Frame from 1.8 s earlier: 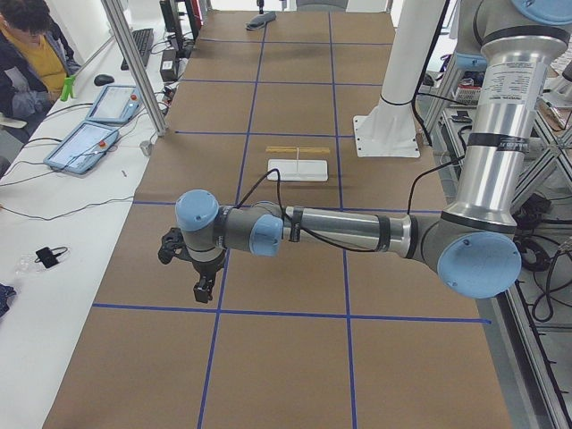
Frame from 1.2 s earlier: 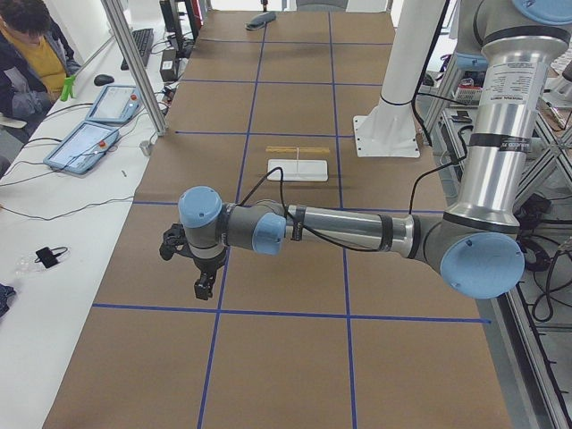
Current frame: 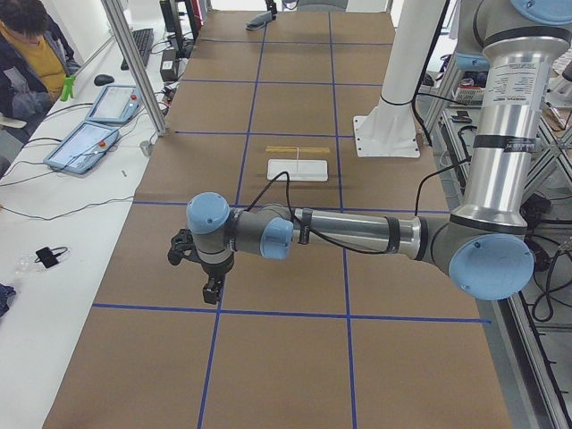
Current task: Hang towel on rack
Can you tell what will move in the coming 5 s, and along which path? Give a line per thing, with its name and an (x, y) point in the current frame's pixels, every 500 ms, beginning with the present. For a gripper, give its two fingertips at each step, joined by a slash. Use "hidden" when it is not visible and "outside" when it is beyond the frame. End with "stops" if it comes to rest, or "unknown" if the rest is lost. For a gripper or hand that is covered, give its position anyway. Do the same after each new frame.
grey and blue towel: (261, 21) (261, 21) (261, 21) (261, 21) (261, 21) (261, 20) (255, 17) (250, 15) (247, 19) (251, 38) (255, 55)
robot's left gripper: (216, 299)/(228, 270) (217, 300)/(228, 271) (217, 302)/(229, 272) (217, 302)/(228, 273) (218, 303)/(229, 273) (218, 303)/(229, 274) (218, 303)/(229, 274) (217, 299)/(227, 269) (213, 261)/(216, 232) (216, 204)/(211, 178) (230, 150)/(220, 128)
robot's right gripper: (277, 25)/(272, 18) (273, 27)/(266, 20) (267, 26)/(259, 19) (266, 31)/(257, 25) (265, 33)/(257, 27) (263, 31)/(256, 27) (259, 29)/(258, 28) (249, 16)/(249, 16) (247, 10)/(247, 10) (251, 34)/(251, 34) (255, 52)/(255, 52)

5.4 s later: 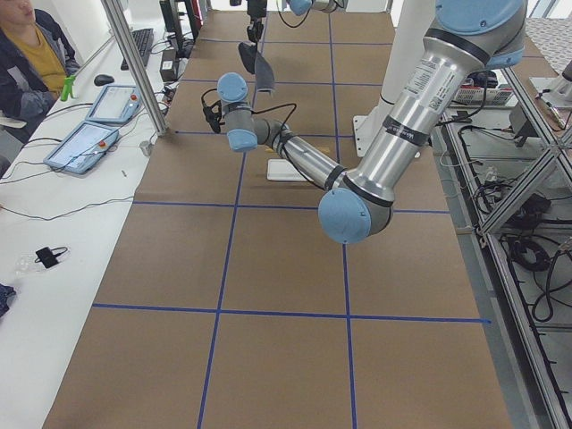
grey and blue towel: (257, 67) (257, 69) (255, 69) (253, 69) (251, 69) (252, 68) (254, 67) (258, 81) (263, 95) (269, 107) (282, 111)
robot's left gripper: (247, 135)/(236, 114) (264, 119)/(256, 98) (271, 112)/(264, 90) (271, 107)/(266, 87) (267, 105)/(264, 85) (263, 104)/(260, 83) (262, 100)/(260, 87) (262, 92)/(262, 92) (262, 90)/(262, 90) (264, 85)/(264, 85) (273, 78)/(273, 78)
robot's right gripper: (256, 59)/(257, 59) (256, 62)/(256, 62) (255, 63)/(255, 63) (252, 65)/(252, 65) (250, 62)/(251, 62) (250, 58)/(251, 58) (250, 58)/(251, 58) (250, 58)/(251, 58) (249, 56)/(250, 56) (254, 47)/(260, 49) (254, 42)/(262, 44)

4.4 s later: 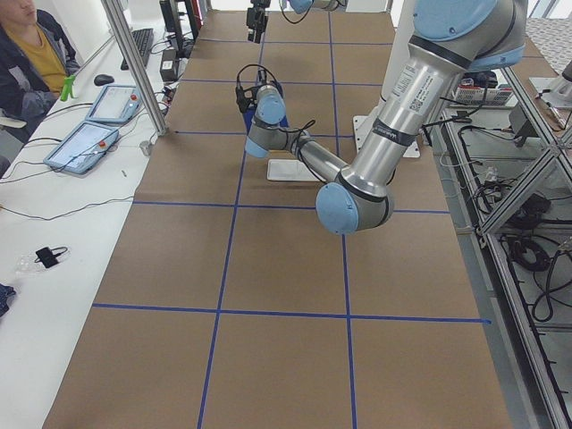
grey and blue towel: (266, 106) (279, 110) (292, 114) (300, 128) (302, 141) (299, 148) (297, 155) stops
robot's left gripper: (263, 86)/(263, 86) (270, 79)/(270, 79) (286, 87)/(286, 87) (293, 110)/(293, 110) (300, 124)/(300, 124) (293, 135)/(293, 135) (293, 150)/(293, 150) (292, 161)/(292, 161) (287, 174)/(284, 154) (256, 188)/(254, 162) (225, 229)/(228, 200)
robot's right gripper: (252, 49)/(258, 51) (254, 42)/(262, 44) (254, 42)/(263, 43) (255, 41)/(263, 40) (254, 40)/(262, 39) (252, 37)/(259, 35) (251, 35)/(258, 33) (251, 35)/(258, 33) (252, 35)/(259, 33) (253, 33)/(259, 29) (257, 27)/(261, 22)

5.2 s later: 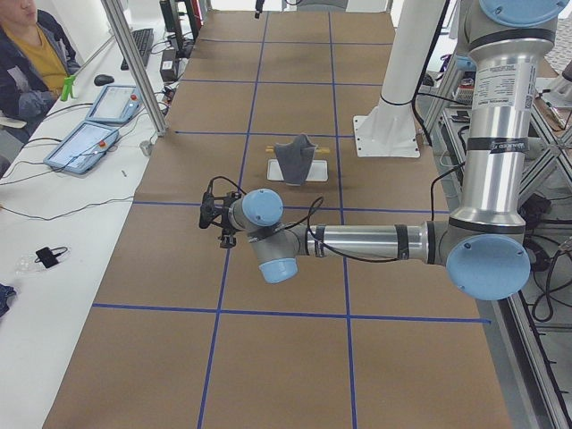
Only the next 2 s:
robot's left gripper: (216, 245)/(222, 216) (204, 283)/(214, 254) (212, 306)/(223, 276) (231, 291)/(240, 262) (241, 286)/(250, 256)

